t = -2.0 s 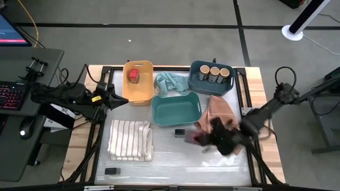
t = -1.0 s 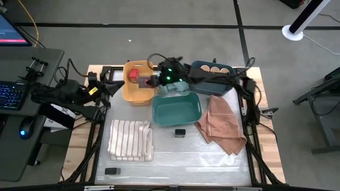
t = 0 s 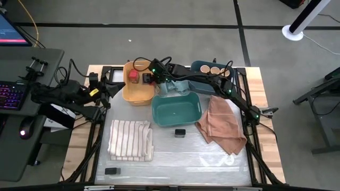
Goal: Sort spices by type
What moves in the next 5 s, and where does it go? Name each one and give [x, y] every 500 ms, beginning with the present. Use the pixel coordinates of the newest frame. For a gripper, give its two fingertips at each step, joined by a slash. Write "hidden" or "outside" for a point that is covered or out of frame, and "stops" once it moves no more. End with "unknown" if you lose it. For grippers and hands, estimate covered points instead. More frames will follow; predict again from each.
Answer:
red-capped spice bottle: [148, 81] [148, 81] [148, 81] [148, 80] [148, 80] [147, 82] [143, 87] stops
robot's left gripper: [126, 83]/[126, 83] [126, 84]/[126, 84] [126, 83]/[126, 83] [126, 82]/[126, 82] [126, 82]/[126, 82] [126, 82]/[126, 82] [126, 82]/[126, 82] [126, 82]/[126, 82] [130, 75]/[130, 75] [139, 78]/[139, 78] [137, 86]/[137, 86]
robot's right gripper: [146, 80]/[153, 80] [147, 78]/[154, 78] [147, 76]/[154, 76] [148, 76]/[155, 76] [149, 76]/[156, 75] [149, 76]/[156, 75] [149, 77]/[158, 75] [148, 71]/[156, 70] [156, 81]/[164, 78] [178, 74]/[186, 67] [193, 67]/[194, 66]

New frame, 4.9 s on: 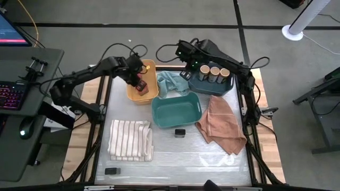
red-capped spice bottle: [142, 88] [142, 88] [142, 87] [142, 86] [142, 86] [143, 86] [143, 81] [143, 76] stops
robot's left gripper: [138, 83]/[138, 83] [140, 92]/[140, 92] [145, 92]/[145, 92] [150, 77]/[150, 77] [135, 89]/[135, 89] [135, 90]/[135, 90] [144, 84]/[144, 84] [143, 76]/[143, 76] [153, 68]/[153, 68] [154, 74]/[154, 74] [152, 69]/[152, 69]
robot's right gripper: [191, 69]/[191, 68] [200, 66]/[200, 66] [201, 78]/[201, 78] [197, 79]/[197, 79] [196, 78]/[196, 78] [193, 79]/[193, 79] stops

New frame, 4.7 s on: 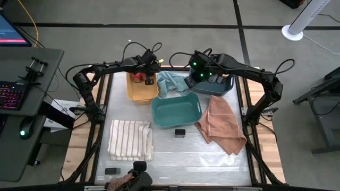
robot's left gripper: [154, 72]/[154, 72] [150, 68]/[150, 68] [148, 65]/[148, 65] [149, 66]/[149, 66] [146, 92]/[146, 92] [137, 94]/[137, 94] stops
robot's right gripper: [192, 79]/[192, 79] [192, 79]/[192, 79] [191, 79]/[191, 79] [191, 78]/[191, 78] [179, 87]/[181, 84] [183, 131]/[182, 119] [178, 143]/[179, 132] [179, 141]/[180, 129] [180, 141]/[181, 129] [180, 140]/[181, 130] [182, 145]/[182, 140]

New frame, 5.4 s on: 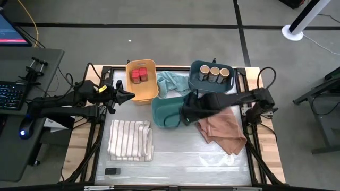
robot's left gripper: [135, 95]/[135, 95] [135, 95]/[135, 95] [135, 95]/[135, 95] [135, 95]/[135, 95] [135, 95]/[135, 95] [135, 95]/[135, 95] [135, 95]/[135, 95] [135, 95]/[135, 95] [135, 95]/[135, 95] [136, 104]/[136, 104] [132, 127]/[132, 127]
robot's right gripper: [188, 111]/[192, 108] [187, 105]/[192, 104] [187, 105]/[192, 104] [187, 104]/[192, 103] [187, 105]/[192, 105] [186, 104]/[192, 104] [186, 103]/[192, 102] [184, 103]/[192, 102] [181, 99]/[189, 97] [170, 96]/[178, 93] [170, 94]/[177, 90]

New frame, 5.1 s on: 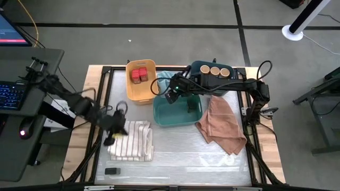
black-capped spice jar: [113, 171] [113, 171] [113, 171] [113, 171] [113, 171] [113, 171] [113, 171] [113, 171] hidden hidden [125, 164]
robot's left gripper: [128, 134]/[128, 134] [105, 170]/[105, 170] [109, 173]/[109, 173] [109, 171]/[109, 171] [110, 173]/[110, 173] [110, 173]/[110, 173] [112, 172]/[112, 172] [118, 168]/[118, 168] [130, 162]/[130, 162] [131, 159]/[131, 159] [120, 165]/[120, 165]
robot's right gripper: [169, 94]/[177, 89] [170, 96]/[170, 95] [171, 99]/[171, 99] [172, 100]/[172, 100] [172, 99]/[172, 99] [172, 99]/[172, 99] [172, 99]/[172, 99] [172, 99]/[172, 99] [173, 100]/[173, 100] [173, 100]/[173, 100] [181, 127]/[181, 127]

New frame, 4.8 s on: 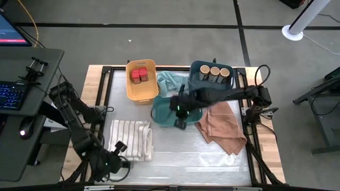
black-capped spice jar: [125, 164] [125, 164] [125, 164] [125, 164] [130, 164] [140, 164] [144, 163] [144, 163] [147, 163] [152, 162] [159, 155]
robot's left gripper: [120, 166]/[120, 166] [120, 162]/[120, 162] [127, 166]/[127, 166] [125, 167]/[125, 167] [125, 166]/[125, 166] [144, 165]/[144, 165] [158, 158]/[158, 158] [140, 170]/[140, 170] [144, 165]/[144, 165] [144, 167]/[144, 167] [161, 156]/[161, 156]
robot's right gripper: [176, 114]/[176, 114] [188, 145]/[188, 145] [203, 152]/[203, 152] [205, 150]/[205, 150] [206, 150]/[206, 150] stops

